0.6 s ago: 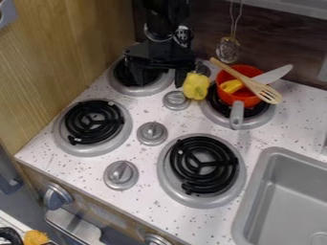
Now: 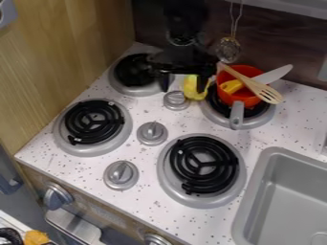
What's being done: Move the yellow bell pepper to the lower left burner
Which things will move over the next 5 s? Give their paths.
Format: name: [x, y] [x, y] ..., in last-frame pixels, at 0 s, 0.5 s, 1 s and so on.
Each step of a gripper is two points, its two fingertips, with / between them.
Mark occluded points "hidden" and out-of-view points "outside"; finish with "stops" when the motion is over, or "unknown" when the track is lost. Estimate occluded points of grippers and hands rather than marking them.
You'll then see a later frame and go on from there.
black robot gripper: [165, 92]/[200, 93] [170, 94]/[205, 95] [176, 96]/[209, 96] [176, 100]/[209, 100] [176, 104]/[209, 102] [181, 106]/[203, 103] [186, 107]/[198, 105] [185, 107]/[193, 105] [176, 105]/[185, 104] [158, 107]/[167, 105] [128, 129]/[136, 125]

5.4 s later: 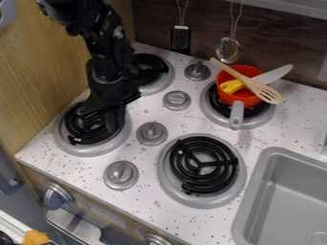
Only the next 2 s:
black robot gripper: [111, 132]/[121, 128] [105, 135]/[122, 127] [99, 137]/[124, 125] [111, 112]/[145, 100] [139, 92]/[175, 85]

